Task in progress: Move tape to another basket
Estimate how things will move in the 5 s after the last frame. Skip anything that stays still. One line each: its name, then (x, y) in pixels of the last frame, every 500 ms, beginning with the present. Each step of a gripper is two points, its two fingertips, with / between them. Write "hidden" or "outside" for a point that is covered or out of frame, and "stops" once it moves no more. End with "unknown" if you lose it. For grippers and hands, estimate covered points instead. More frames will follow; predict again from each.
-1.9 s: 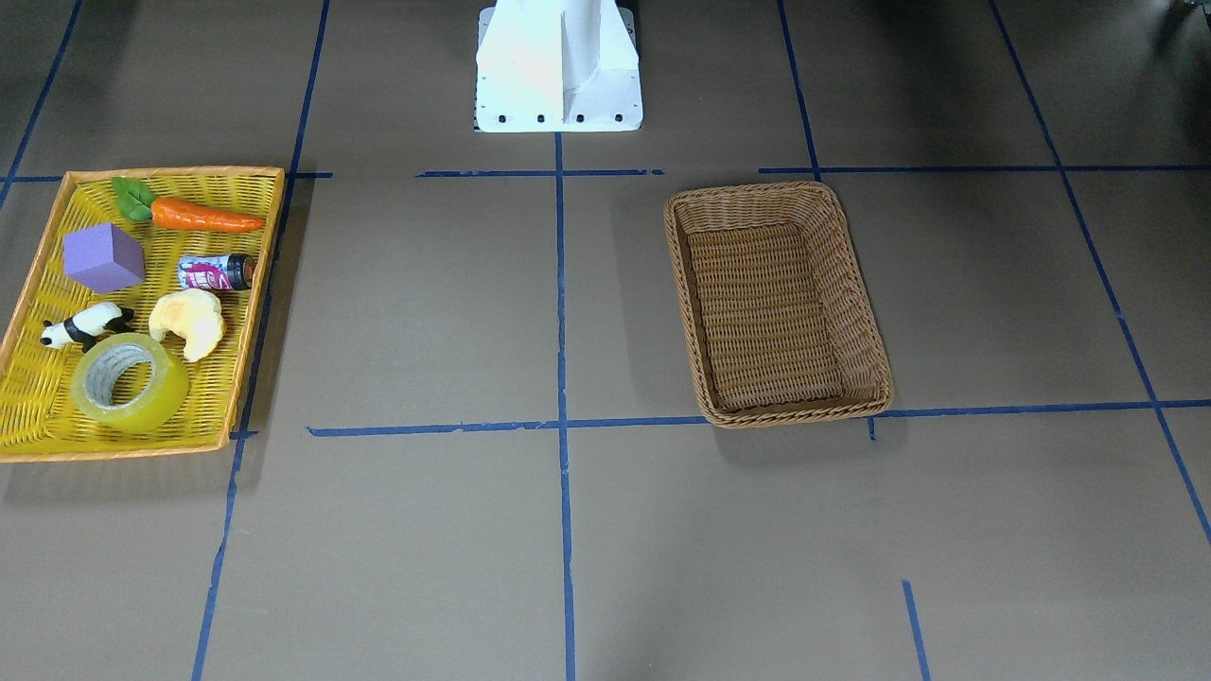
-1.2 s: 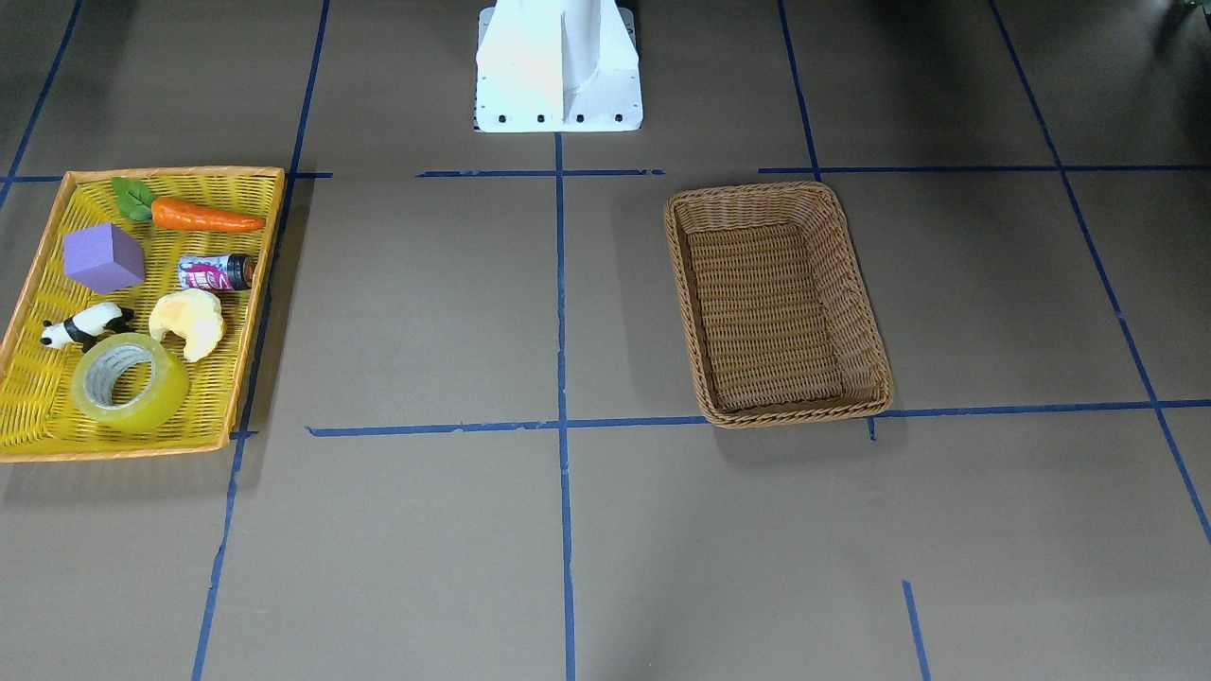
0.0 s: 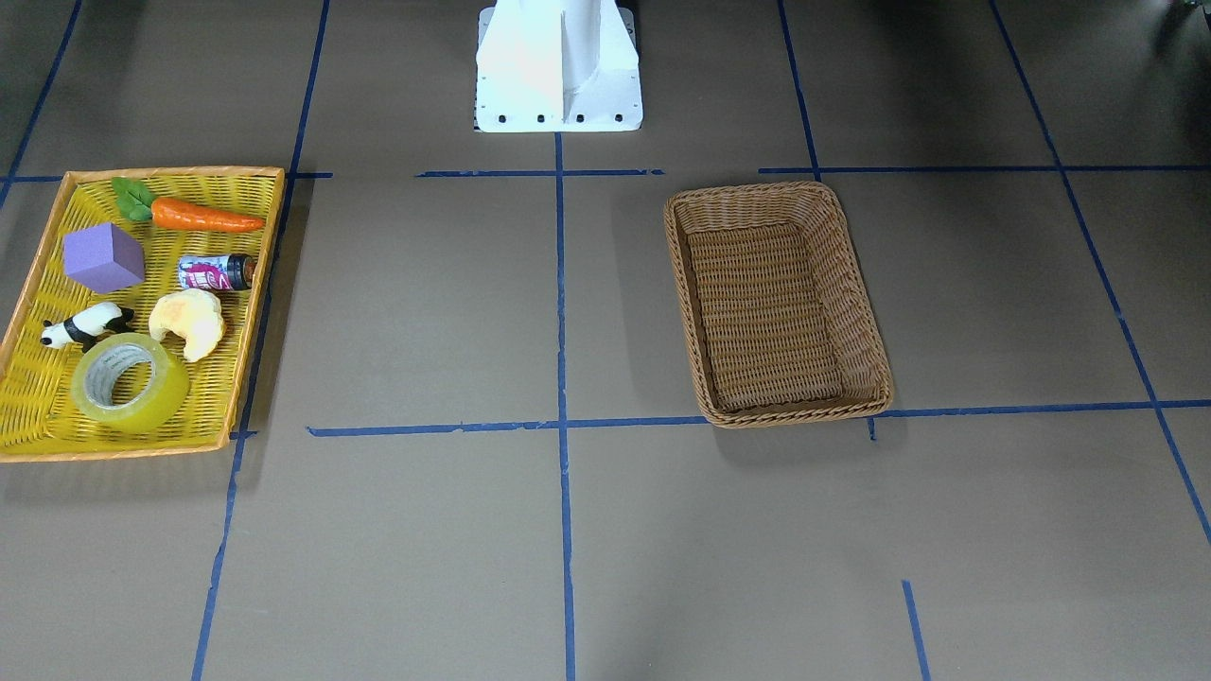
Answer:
yellow tape roll: (131, 382) (131, 382) (131, 382) (131, 382) (131, 382) (131, 382) (131, 382) (124, 380) (116, 377) (115, 372) (187, 342)
robot's right gripper: outside outside outside (29, 339)/outside (92, 371)/(12, 385) (125, 391)/(49, 402) (121, 390)/(47, 399) (125, 388)/(53, 396) (108, 393)/(88, 396) (87, 382)/(69, 385) (118, 363)/(102, 366)

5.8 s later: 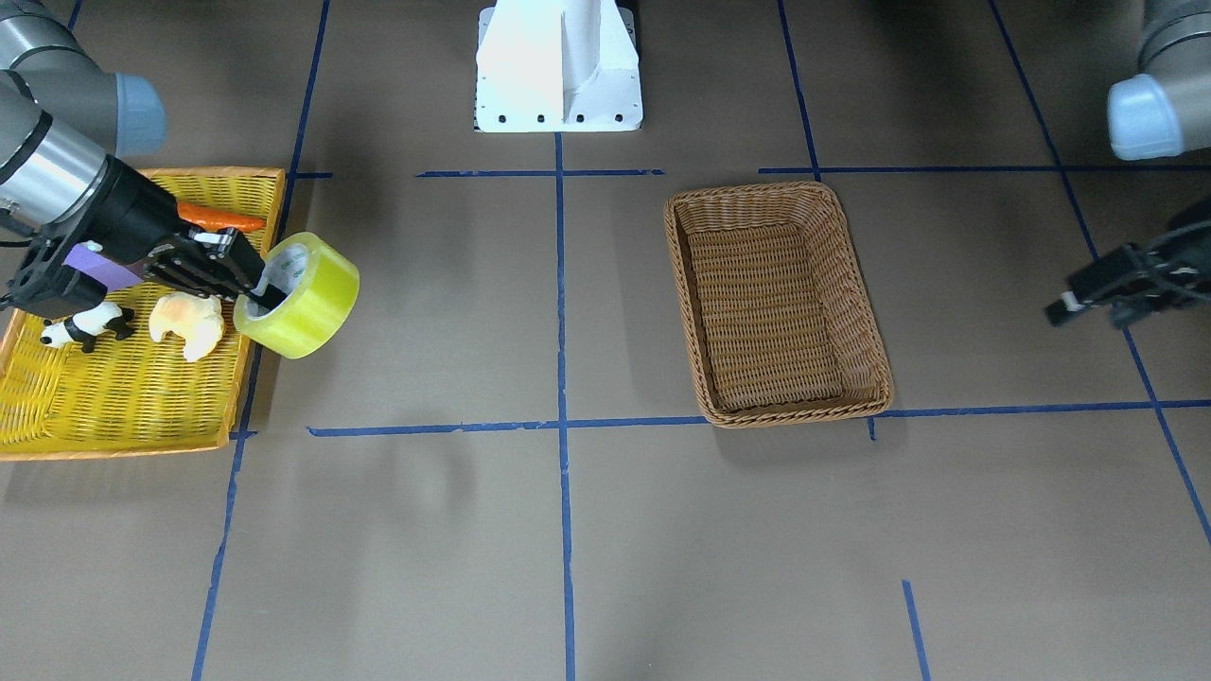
yellow tape roll: (297, 295) (359, 244) (430, 174) (509, 90) (534, 65) (548, 53) (561, 40) (567, 44) (572, 49) (602, 73) (647, 107)
robot's left gripper: (1112, 323)/(1052, 319) (923, 280)/(873, 278) (789, 204)/(742, 194) (682, 134)/(661, 116) (653, 77)/(654, 54) (615, 54)/(614, 31) (593, 41)/(590, 18) (578, 30)/(574, 6) (573, 31)/(569, 10) (564, 30)/(562, 25) (582, 44)/(581, 39)
robot's right gripper: (283, 304)/(271, 307) (340, 263)/(330, 267) (450, 196)/(442, 203) (515, 113)/(508, 123) (533, 78)/(526, 89) (553, 59)/(546, 71) (560, 54)/(553, 66) (562, 52)/(555, 64) (563, 50)/(555, 63) (563, 29)/(538, 74) (557, 27)/(529, 79)

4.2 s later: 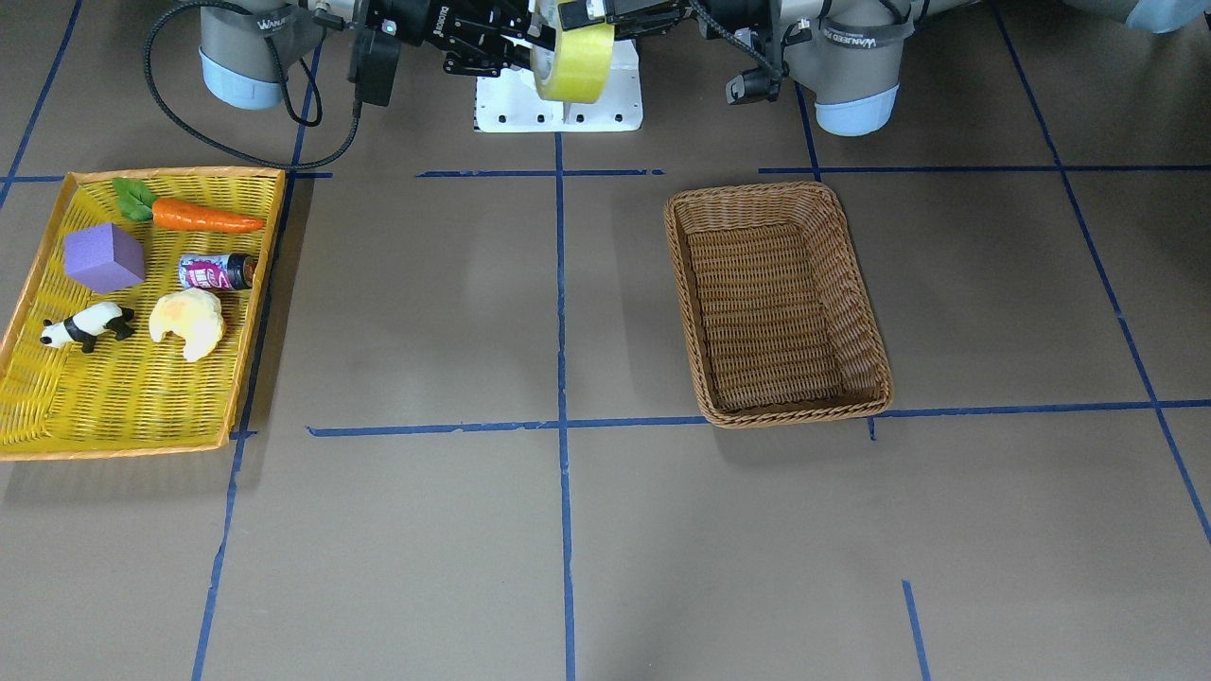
yellow tape roll: (573, 51) (618, 85) (662, 118) (708, 164) (756, 226) (797, 283) (783, 292) (769, 301) stops
robot's left gripper: (568, 31)/(564, 17) (565, 32)/(564, 26) (608, 73)/(608, 67) (697, 190)/(693, 189) (743, 257)/(734, 258) (769, 290)/(758, 290) (762, 294)/(750, 294) (768, 289)/(743, 289) (840, 257)/(779, 254) (990, 258)/(918, 249) (1205, 276)/(1130, 263)
robot's right gripper: (564, 44)/(551, 67) (561, 24)/(533, 75) (550, 36)/(521, 87) (488, 114)/(447, 151) (391, 227)/(330, 251) (243, 301)/(155, 324) (179, 313)/(82, 336) (169, 314)/(72, 336) (117, 313)/(19, 337) outside outside

